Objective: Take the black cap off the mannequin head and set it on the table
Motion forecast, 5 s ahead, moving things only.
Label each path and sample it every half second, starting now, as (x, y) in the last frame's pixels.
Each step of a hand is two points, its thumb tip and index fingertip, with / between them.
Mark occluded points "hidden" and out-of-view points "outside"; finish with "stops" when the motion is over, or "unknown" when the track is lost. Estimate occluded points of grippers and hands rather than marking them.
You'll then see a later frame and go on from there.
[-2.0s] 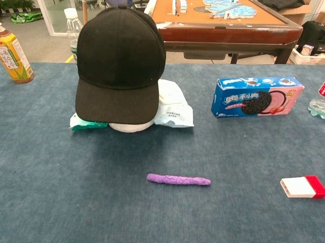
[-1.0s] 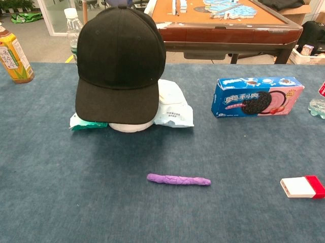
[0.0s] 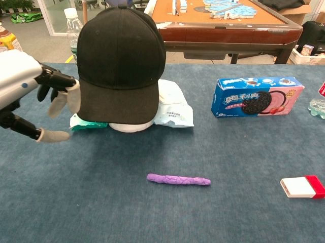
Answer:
black baseball cap: (120, 66) (120, 66) (120, 66) (120, 65) (119, 61) (119, 57) (120, 53) (124, 46) (122, 37) (118, 31) (118, 30)
five-fingered robot hand: (69, 136)/(75, 111) (92, 131)/(94, 109) (103, 131)/(104, 109) (109, 125)/(106, 104) (110, 112)/(105, 89) (108, 99)/(112, 67) (106, 90)/(110, 65) (105, 81)/(106, 66) (100, 64)/(100, 53) (97, 33)/(94, 22) (100, 9)/(96, 1)

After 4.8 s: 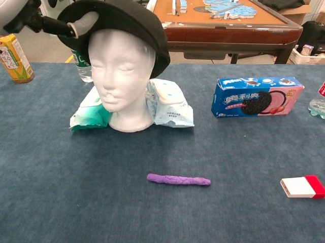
black baseball cap: (117, 31) (120, 29) (118, 20) (110, 12) (90, 7) (56, 12) (32, 21) (15, 52) (6, 73) (2, 95) (0, 116)
five-fingered robot hand: (97, 15)/(93, 2) (106, 0)/(101, 0) outside outside outside outside outside outside outside outside outside

